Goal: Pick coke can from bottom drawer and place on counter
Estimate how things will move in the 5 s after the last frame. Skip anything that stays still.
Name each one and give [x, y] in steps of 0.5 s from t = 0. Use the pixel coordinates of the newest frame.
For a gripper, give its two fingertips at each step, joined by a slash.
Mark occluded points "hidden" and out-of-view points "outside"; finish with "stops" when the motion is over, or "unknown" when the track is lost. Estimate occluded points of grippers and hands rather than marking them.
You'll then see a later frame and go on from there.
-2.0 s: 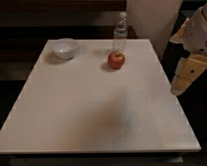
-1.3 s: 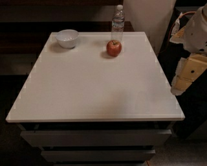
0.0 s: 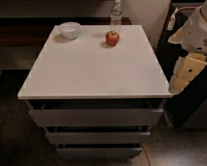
robot gripper: [169, 41]/[172, 93] [163, 49]/[165, 103] [153, 64]/[153, 121] [138, 82]/[139, 141] [128, 98]/[130, 159] [126, 109]/[131, 164] [125, 117]/[130, 165] [124, 122]/[130, 165] [123, 127]/[129, 165] [123, 129]/[127, 165] [123, 130]/[127, 165]

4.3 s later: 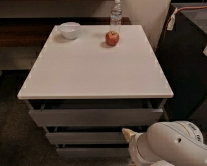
robot gripper: [123, 129]/[127, 165] [123, 130]/[127, 165] [123, 130]/[127, 165] [123, 131]/[126, 165] [120, 134]/[125, 165] [119, 136]/[124, 165] [119, 138]/[124, 165] [117, 141]/[122, 165] [116, 144]/[120, 165] [114, 147]/[118, 165] [114, 148]/[118, 165]

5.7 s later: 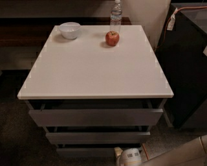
robot gripper: [116, 148]/[119, 165] [115, 148]/[118, 165] [114, 148]/[117, 165] [116, 148]/[118, 165] [117, 147]/[119, 165] [118, 145]/[119, 165] [119, 144]/[119, 165] [118, 144]/[119, 165] [118, 145]/[118, 164] [117, 146]/[118, 161] [117, 147]/[118, 157]

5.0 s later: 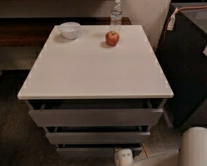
robot gripper: [117, 147]/[118, 157] [117, 148]/[118, 157] [117, 148]/[118, 157] [117, 148]/[118, 157] [117, 148]/[118, 157] [117, 148]/[118, 157] [117, 148]/[118, 157] [117, 149]/[118, 157] [117, 149]/[118, 157] [116, 149]/[117, 160] [116, 151]/[117, 164]

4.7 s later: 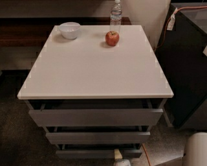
robot gripper: [116, 149]/[117, 161] [116, 151]/[117, 165] [116, 151]/[118, 165] [118, 148]/[119, 165] [119, 146]/[120, 165] [119, 145]/[121, 165] [120, 144]/[121, 165] [120, 144]/[120, 165] [120, 146]/[120, 160] [120, 149]/[120, 158] [120, 155]/[120, 162]

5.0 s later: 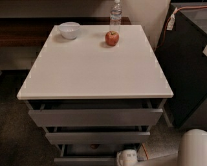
gray drawer: [99, 156] [99, 156] [99, 157] [99, 157] [99, 158] [99, 159] [99, 160] [99, 160] [99, 160] stops
red coke can: [94, 144] [94, 145] [94, 146] [94, 147] [93, 148] [93, 149] [93, 150] [93, 151] [93, 152] [93, 154] [93, 156]
robot gripper: [120, 155]/[120, 162] [119, 156]/[120, 163] [119, 158]/[120, 165] [119, 158]/[119, 165] [118, 160]/[119, 165] [118, 162]/[119, 165] [118, 164]/[118, 165] [117, 165]/[118, 165] stops

